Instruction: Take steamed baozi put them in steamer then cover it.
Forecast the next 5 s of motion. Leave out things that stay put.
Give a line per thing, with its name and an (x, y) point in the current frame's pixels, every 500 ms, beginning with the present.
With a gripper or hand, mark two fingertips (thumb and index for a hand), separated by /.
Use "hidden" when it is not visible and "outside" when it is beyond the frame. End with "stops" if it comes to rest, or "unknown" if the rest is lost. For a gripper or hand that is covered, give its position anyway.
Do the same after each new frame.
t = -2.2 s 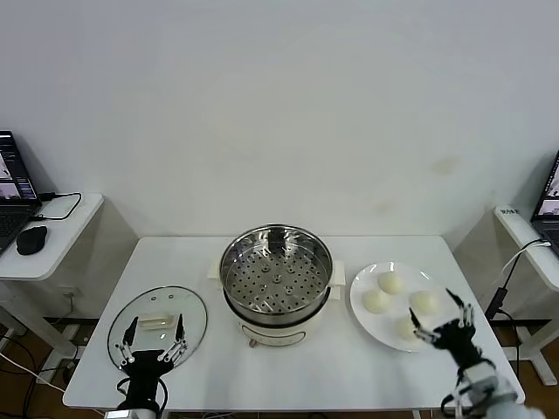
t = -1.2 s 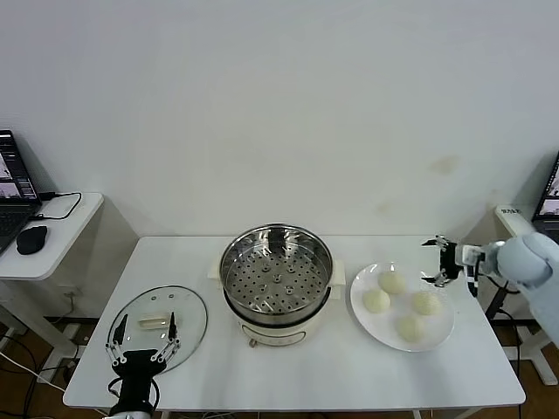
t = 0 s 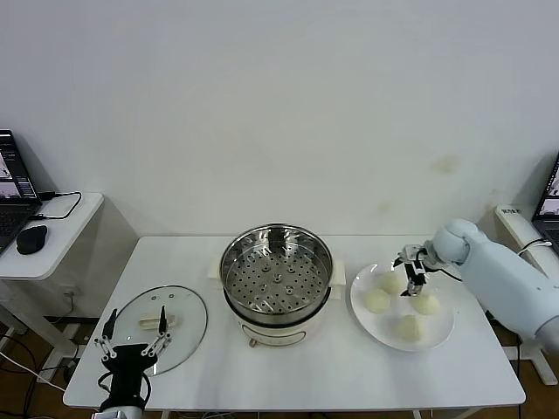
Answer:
white baozi: (391, 282) (391, 282) (391, 282) (391, 279) (388, 257) (361, 218) (305, 232) (276, 246) stops
robot's left gripper: (116, 309)/(162, 307) (113, 309)/(160, 307) (114, 309)/(161, 307) (112, 310)/(160, 307) (114, 306)/(162, 304) (114, 302)/(162, 300) (104, 296)/(153, 293) (99, 295)/(148, 291) (100, 295)/(150, 291) (100, 291)/(150, 287) (104, 286)/(154, 284)
robot's right gripper: (396, 267)/(402, 295) (396, 270)/(401, 297) (395, 272)/(399, 295) (394, 272)/(397, 291) (394, 243)/(398, 263) (351, 202)/(359, 225) (291, 226)/(307, 244) (270, 241)/(289, 251) (267, 244)/(292, 253) (271, 220)/(298, 238) (350, 213)/(365, 245)

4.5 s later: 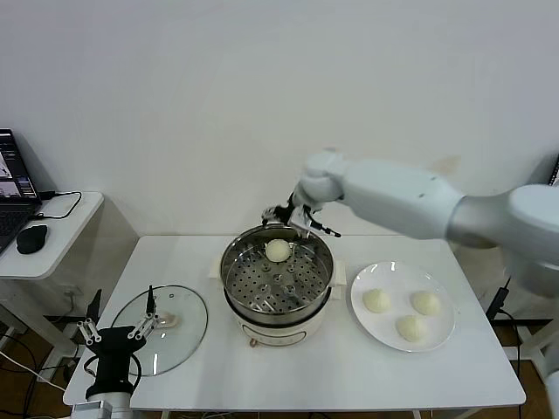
white baozi: (376, 300) (376, 300) (376, 300) (376, 300) (376, 300) (376, 299) (376, 299) (344, 280) (311, 261) (275, 252) (248, 269)
human hand: outside outside outside outside outside outside (51, 377)/(48, 393) (56, 373)/(53, 389) (61, 369)/(59, 385) (68, 365)/(65, 381) (52, 378)/(47, 392)
robot's left gripper: (100, 291)/(150, 287) (104, 286)/(154, 284) (102, 287)/(151, 285) (99, 292)/(148, 290) (101, 292)/(149, 290) (102, 293)/(150, 291) (102, 292)/(150, 290) (103, 287)/(152, 285) (100, 283)/(149, 281) (89, 280)/(140, 277) (84, 280)/(136, 277)
robot's right gripper: (271, 220)/(298, 238) (350, 213)/(365, 245) (388, 255)/(397, 287) (393, 276)/(402, 306) (380, 285)/(387, 314) (377, 289)/(383, 315) (377, 289)/(382, 309) (377, 247)/(380, 268) (329, 218)/(333, 243) (278, 243)/(282, 267) (251, 259)/(254, 282)

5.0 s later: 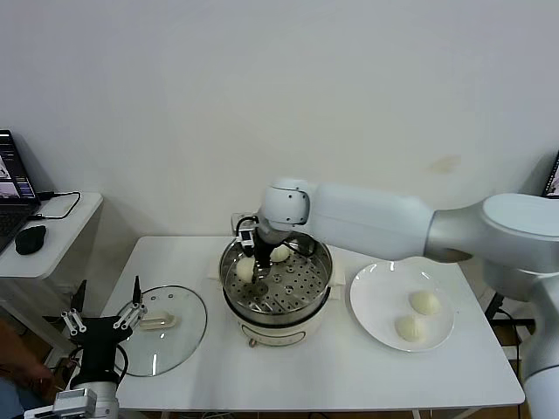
white baozi: (411, 328) (411, 328) (411, 328) (411, 328) (411, 328) (411, 328) (411, 328) (410, 328) (410, 324) (408, 305) (397, 251)
robot's left gripper: (84, 280)/(136, 277) (83, 281)/(134, 277) (83, 280)/(135, 276) (90, 277)/(141, 275) (97, 283)/(148, 281) (103, 294)/(153, 292) (98, 300)/(149, 298) (98, 300)/(148, 297) (99, 300)/(149, 297) (97, 298)/(148, 295) (97, 294)/(148, 291)
robot's right gripper: (251, 259)/(254, 282) (247, 261)/(249, 283) (255, 250)/(257, 281) (313, 230)/(318, 263) (390, 257)/(398, 291) (422, 294)/(431, 328) (421, 305)/(430, 338) (413, 312)/(422, 343) (409, 316)/(415, 340) (413, 302)/(418, 324) (398, 243)/(403, 266)

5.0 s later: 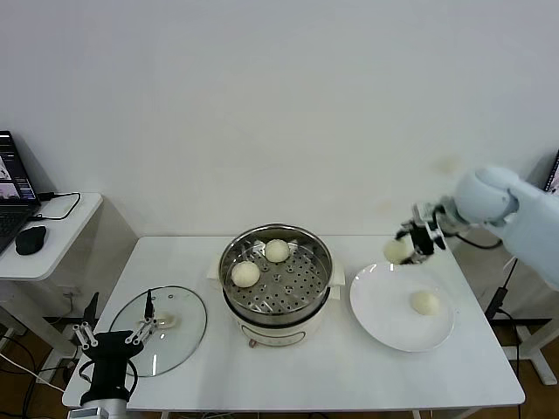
white baozi: (397, 251) (350, 264) (304, 277) (276, 290) (275, 296) stops
robot's left gripper: (97, 294)/(148, 291) (87, 289)/(139, 285) (73, 290)/(127, 284) (74, 290)/(128, 283) (76, 289)/(130, 283) (79, 284)/(132, 279) (88, 281)/(140, 278) (90, 283)/(142, 281) (85, 287)/(137, 284) stops
robot's right gripper: (398, 243)/(403, 266) (322, 225)/(332, 249) (275, 263)/(294, 280) (266, 285)/(289, 295) (261, 291)/(293, 300) (280, 249)/(312, 268) (368, 234)/(386, 266) (425, 268)/(436, 300) (435, 283)/(444, 313) (429, 289)/(437, 318) (426, 291)/(431, 315)

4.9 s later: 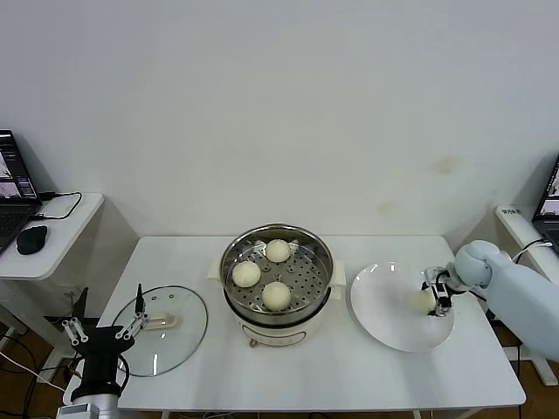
white baozi: (425, 301) (423, 282) (388, 251) (324, 238) (299, 258) (301, 268) stops
robot's left gripper: (86, 288)/(138, 285) (85, 287)/(138, 284) (88, 283)/(141, 281) (87, 280)/(140, 277) (84, 279)/(138, 275) (86, 281)/(139, 277) (90, 279)/(143, 276) (90, 281)/(143, 278) (100, 285)/(151, 284) (120, 301)/(154, 317) (138, 316)/(147, 338)
robot's right gripper: (426, 291)/(432, 316) (427, 286)/(431, 304) (402, 239)/(406, 260) (332, 227)/(336, 250) (302, 247)/(305, 269) (306, 258)/(308, 279) (306, 244)/(309, 276) (312, 212)/(302, 246) (351, 188)/(322, 212) (448, 260)/(411, 265) (481, 292)/(441, 292)

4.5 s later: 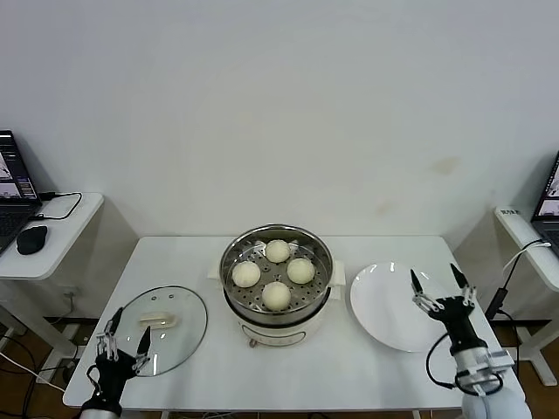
glass lid with cream handle: (157, 331) (157, 331) (157, 331) (157, 331) (151, 326) (129, 308) (126, 280) (187, 262) (247, 263) (272, 266) (276, 268)
robot's left gripper: (120, 301)/(154, 317) (138, 316)/(147, 338) (151, 305)/(154, 327) (154, 289)/(156, 311) (153, 293)/(155, 304) (134, 284)/(135, 286) (98, 241)/(99, 244) (161, 224)/(163, 226) (236, 221)/(237, 224) (268, 222)/(268, 224) (277, 227)/(277, 229)
robot's right gripper: (448, 260)/(411, 265) (481, 292)/(441, 292) (492, 308)/(450, 305) (500, 313)/(458, 309) (500, 312)/(458, 308) (495, 308)/(452, 306) (482, 306)/(440, 306) (462, 310)/(421, 310) (446, 312)/(406, 313) (436, 313)/(397, 316) (432, 313)/(394, 316)

